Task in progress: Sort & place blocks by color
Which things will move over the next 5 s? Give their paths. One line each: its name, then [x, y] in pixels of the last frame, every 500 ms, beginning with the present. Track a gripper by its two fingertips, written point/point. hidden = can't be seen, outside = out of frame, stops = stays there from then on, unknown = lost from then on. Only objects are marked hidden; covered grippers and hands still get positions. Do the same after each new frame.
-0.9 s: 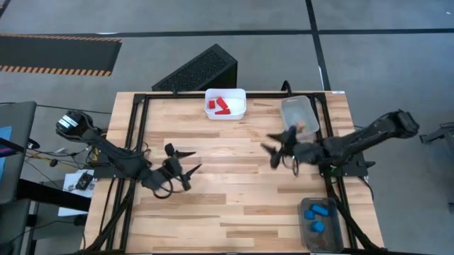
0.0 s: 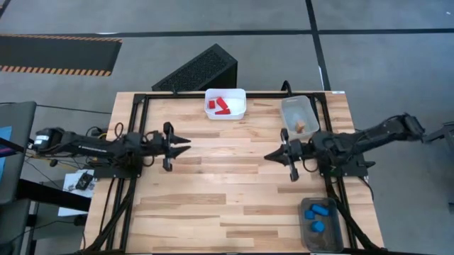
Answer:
robot's left gripper: [191, 142]/[191, 146] [183, 142]/[183, 143] [180, 147]/[180, 147] [177, 144]/[177, 144] stops
robot's right gripper: [264, 158]/[264, 158] [271, 156]/[271, 156] [278, 157]/[278, 157] [279, 150]/[279, 150] [284, 156]/[284, 156] [288, 150]/[288, 149] [287, 154]/[286, 153] [288, 157]/[287, 155] stops

